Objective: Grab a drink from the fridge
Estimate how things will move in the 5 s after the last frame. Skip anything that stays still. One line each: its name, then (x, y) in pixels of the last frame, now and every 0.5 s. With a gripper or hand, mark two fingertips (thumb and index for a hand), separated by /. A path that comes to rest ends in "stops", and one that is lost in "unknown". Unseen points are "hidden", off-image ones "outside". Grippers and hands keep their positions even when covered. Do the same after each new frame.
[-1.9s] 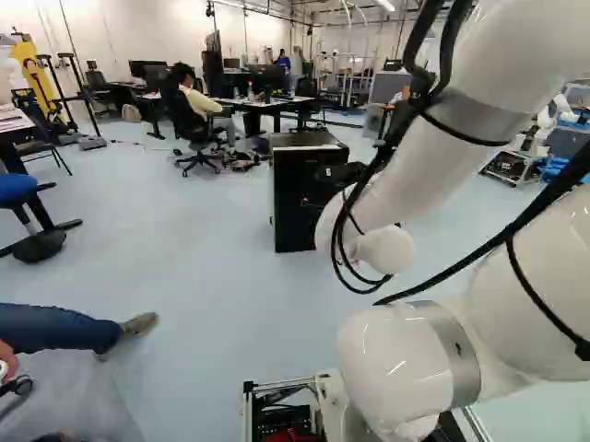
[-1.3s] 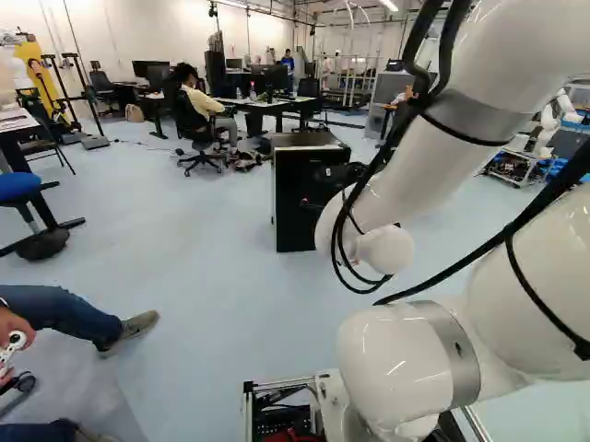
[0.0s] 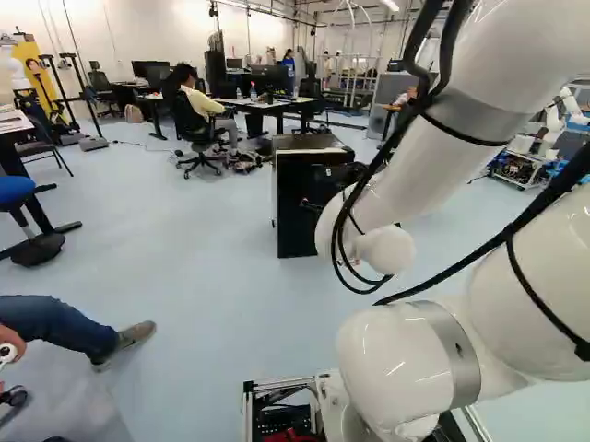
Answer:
black mini fridge door: (313, 204) (315, 208) (317, 213) (320, 217) (324, 222) (329, 226) (334, 230) (339, 234) (342, 235) stops
human hand on the left: (5, 350)/(14, 362) (1, 367)/(4, 378) outside outside outside outside outside outside outside outside outside

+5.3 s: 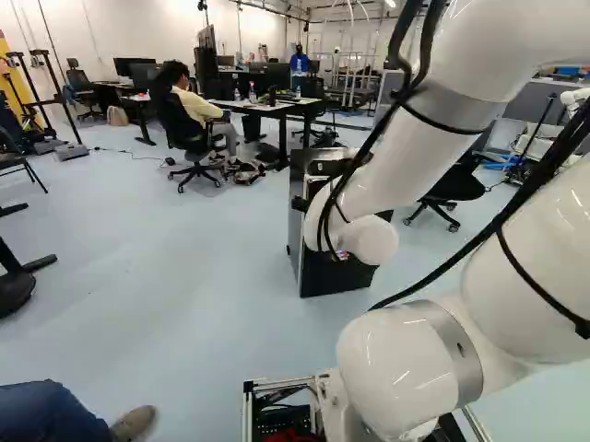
robot's right gripper: (298, 197)/(338, 197) (297, 193)/(336, 196) (295, 189)/(335, 196) (294, 186)/(332, 196) (291, 191)/(328, 202) (281, 192)/(318, 201) (279, 187)/(314, 195) (283, 186)/(316, 195) (291, 189)/(322, 199) (299, 189)/(328, 201) (302, 185)/(330, 198)

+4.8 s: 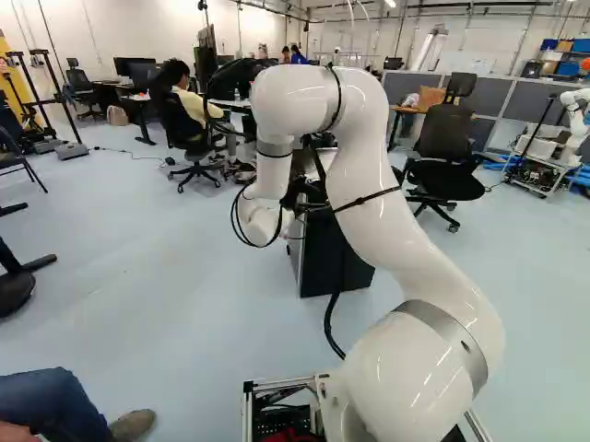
black mini fridge door: (345, 237) (345, 237) (345, 237) (347, 240) (349, 243) (351, 247) (351, 248) (352, 248) (355, 251) (363, 256) (376, 259)
robot's right gripper: (301, 186)/(329, 199) (306, 184)/(334, 198) (312, 185)/(339, 199) (313, 190)/(342, 203) (316, 197)/(348, 209) (320, 202)/(353, 214) (324, 203)/(357, 216) (327, 202)/(359, 217) (336, 204)/(367, 221) (355, 211)/(386, 231) (382, 221)/(412, 246)

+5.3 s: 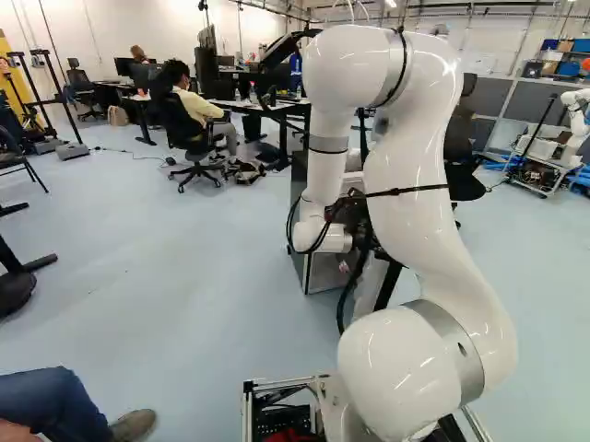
black mini fridge door: (384, 262) (400, 262) (411, 262) (417, 262) (425, 262) (434, 259) (440, 257) stops
robot's right gripper: (400, 228)/(427, 256) (428, 238)/(449, 272) (435, 235)/(452, 269) (447, 230)/(458, 264) (460, 222)/(470, 255) (470, 216)/(478, 249) (474, 211)/(482, 244) (465, 207)/(482, 238) (454, 201)/(480, 229) (440, 198)/(473, 222) (426, 196)/(463, 216)

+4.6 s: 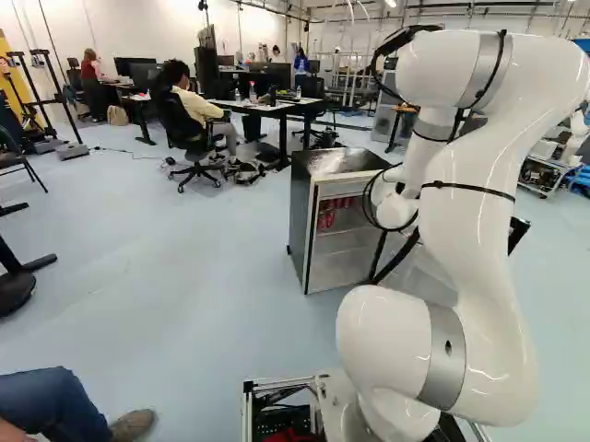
robot's right gripper: (438, 197)/(472, 220) (423, 196)/(460, 215) (408, 197)/(447, 212) (389, 197)/(428, 207) (368, 199)/(405, 203) (350, 206)/(383, 205) (345, 209)/(375, 206) (340, 210)/(368, 207) (338, 216)/(363, 212) (336, 222)/(361, 218) (333, 225)/(358, 221)

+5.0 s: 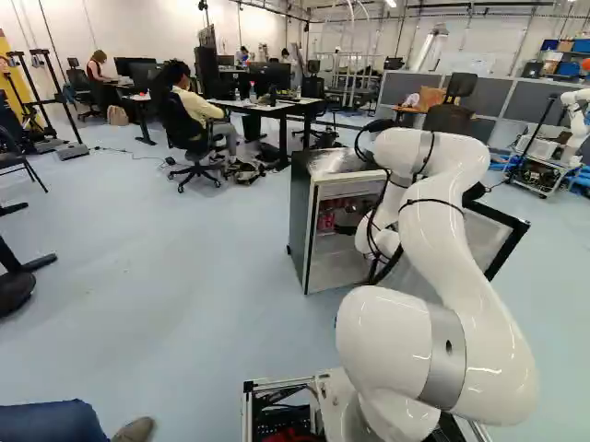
robot's right gripper: (333, 225)/(358, 221) (331, 227)/(354, 222) (329, 225)/(352, 220) (330, 225)/(349, 220) (332, 224)/(347, 220) (332, 224)/(347, 220) (333, 223)/(345, 221) (330, 223)/(343, 220) (329, 221)/(341, 218) (326, 220)/(338, 216) (323, 218)/(335, 215)

